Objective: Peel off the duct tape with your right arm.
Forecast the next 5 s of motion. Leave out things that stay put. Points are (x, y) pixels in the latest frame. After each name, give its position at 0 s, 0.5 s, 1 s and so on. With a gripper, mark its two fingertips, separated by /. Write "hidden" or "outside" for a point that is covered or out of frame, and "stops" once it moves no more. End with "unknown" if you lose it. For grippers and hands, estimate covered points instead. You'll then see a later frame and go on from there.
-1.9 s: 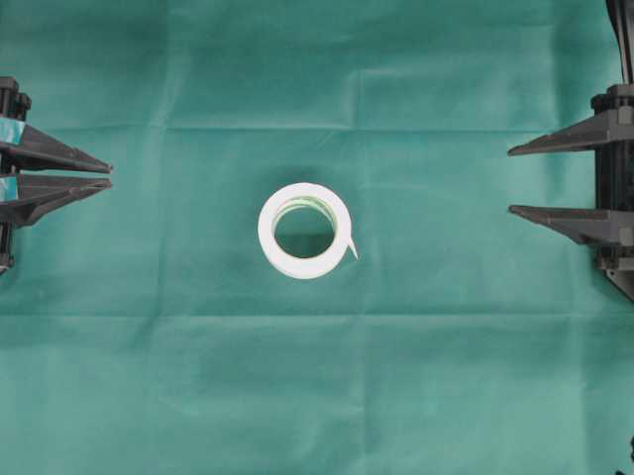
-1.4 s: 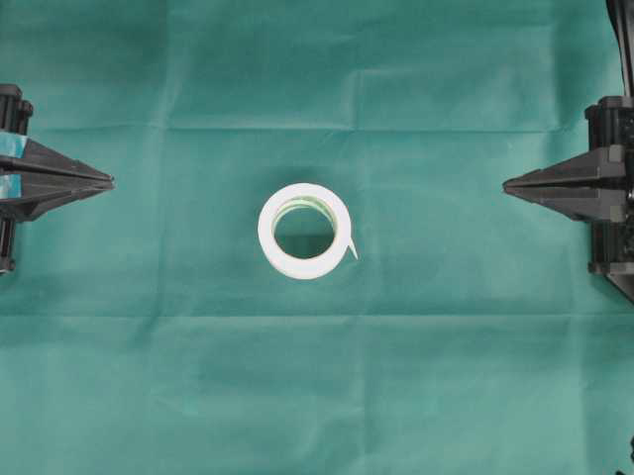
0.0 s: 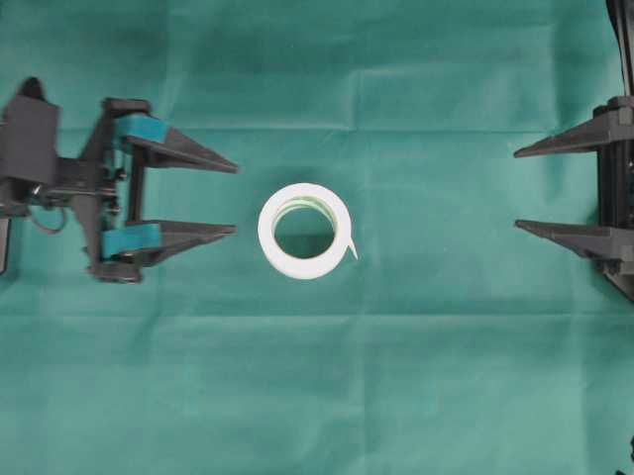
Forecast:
white duct tape roll: (305, 231) (305, 231) (305, 231) (305, 231) (305, 231) (305, 231) (305, 231) (299, 229) (293, 223) (292, 209) (299, 202)
robot's left gripper: (241, 169)/(236, 237) (302, 185)/(297, 253) (309, 218)/(303, 282) (302, 232)/(297, 292) (303, 243)/(299, 297) (304, 249)/(301, 300) (307, 250)/(304, 299) (307, 254)/(306, 292) (295, 265)/(294, 279) (303, 251)/(301, 267) (316, 245)/(312, 263)

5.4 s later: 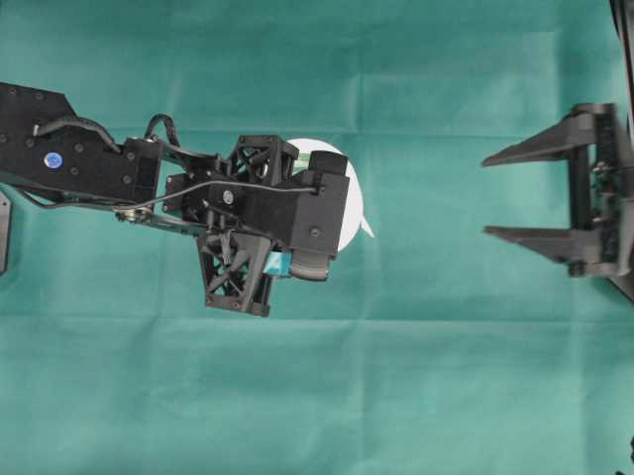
white duct tape roll: (306, 198) (306, 195) (304, 195) (301, 197) (299, 203) (301, 205) (302, 205) (302, 206) (301, 212) (298, 222) (293, 242)
robot's left gripper: (319, 243)/(315, 261) (320, 240)/(317, 258) (320, 239)/(317, 257) (320, 240)/(316, 258) (319, 245)/(316, 262) (319, 248)/(315, 266) (319, 248)/(315, 266) (318, 250)/(314, 268) (308, 266)/(304, 283) (300, 276)/(295, 293) (289, 295)/(283, 311)
robot's right gripper: (488, 233)/(482, 172) (408, 249)/(403, 189) (369, 253)/(365, 194) (360, 244)/(357, 204) (358, 224)/(357, 217) (361, 221)/(361, 219) (361, 221)/(361, 221) (361, 222)/(361, 222) (362, 223)/(362, 222) (370, 222)/(370, 221) (370, 218)/(370, 218)

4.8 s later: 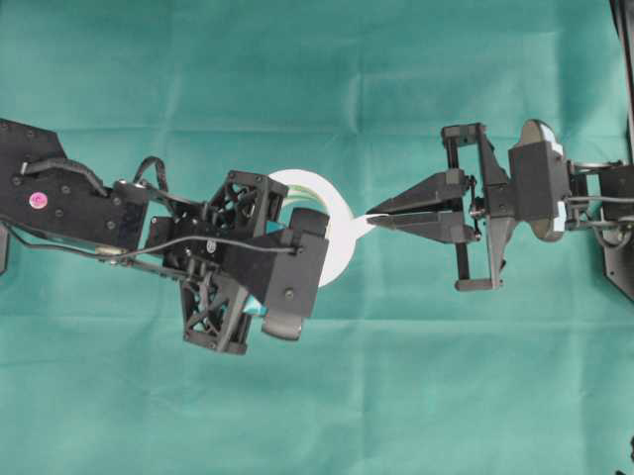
white duct tape roll: (296, 230) (285, 269) (274, 309) (261, 347) (245, 368) (243, 397) (237, 418) (238, 420) (241, 424) (242, 428) (246, 432)
robot's left gripper: (292, 284)/(287, 301) (280, 321)/(273, 338) (256, 361)/(246, 376) (238, 389)/(225, 401) (210, 410)/(195, 419) (195, 455)/(180, 461) (195, 457)/(181, 463) (196, 459)/(181, 465) (197, 464)/(183, 469) (198, 472)/outside outside
robot's right gripper: (370, 220)/(370, 219) (370, 213)/(370, 212) (370, 206)/(370, 205) (371, 203)/(371, 203) (371, 204)/(371, 203) (371, 205)/(371, 204) (371, 204)/(371, 204) (371, 205)/(371, 204) (369, 207)/(369, 207) stops

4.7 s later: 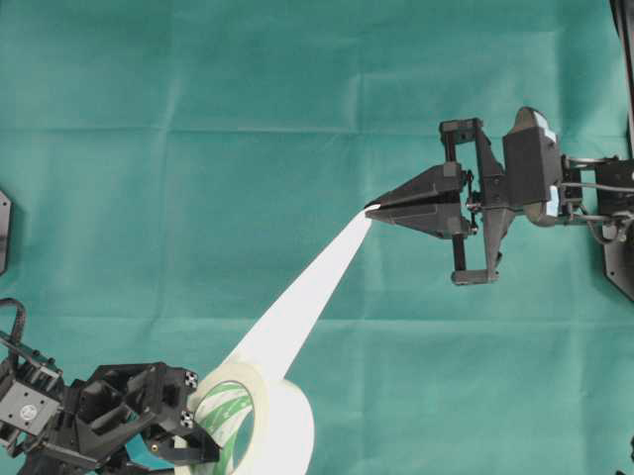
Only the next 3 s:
white duct tape roll: (244, 430) (247, 434) (249, 437) (232, 460) (227, 473) (256, 418) (289, 313)
robot's left gripper: outside outside outside outside outside (218, 464)/(205, 471) (269, 347)/(258, 357)
robot's right gripper: (369, 208)/(369, 208) (368, 210)/(368, 209) (367, 210)/(367, 209) (367, 211)/(367, 208) (369, 211)/(369, 198) (371, 217)/(371, 204) (375, 221)/(374, 208)

